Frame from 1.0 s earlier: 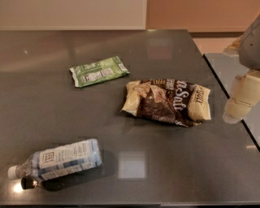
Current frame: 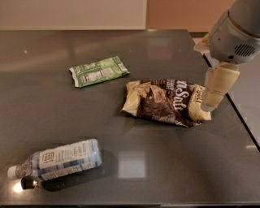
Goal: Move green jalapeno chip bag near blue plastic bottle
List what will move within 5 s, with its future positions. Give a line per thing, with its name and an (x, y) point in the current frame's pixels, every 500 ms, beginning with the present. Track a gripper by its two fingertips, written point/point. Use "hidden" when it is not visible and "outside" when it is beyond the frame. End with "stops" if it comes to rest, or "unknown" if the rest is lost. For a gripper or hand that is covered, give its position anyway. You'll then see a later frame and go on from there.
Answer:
robot gripper: (206, 109)/(195, 49) (180, 98)/(171, 45) (155, 89)/(148, 42) (136, 86)/(130, 44) (121, 86)/(117, 47) (112, 88)/(109, 51) (106, 89)/(104, 53) (103, 88)/(102, 54) (102, 87)/(100, 54) (103, 88)/(101, 56) (103, 87)/(101, 56)

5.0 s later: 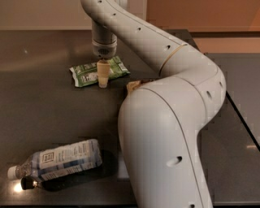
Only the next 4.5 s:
green jalapeno chip bag: (99, 72) (98, 72) (98, 71) (99, 72) (98, 78) (93, 88) (85, 98) (77, 108) (69, 118) (73, 133)
blue plastic bottle: (59, 161) (59, 161) (59, 161) (59, 161) (59, 161) (59, 161) (59, 161) (59, 161) (59, 161) (59, 171)
robot gripper: (103, 87)/(101, 56) (103, 82)/(101, 62) (103, 76)/(102, 67) (103, 76)/(102, 72) (104, 81)/(103, 77) (100, 91)/(99, 85) (95, 100)/(93, 94) (89, 110)/(87, 103) (83, 119)/(80, 111) (86, 133)/(74, 98)

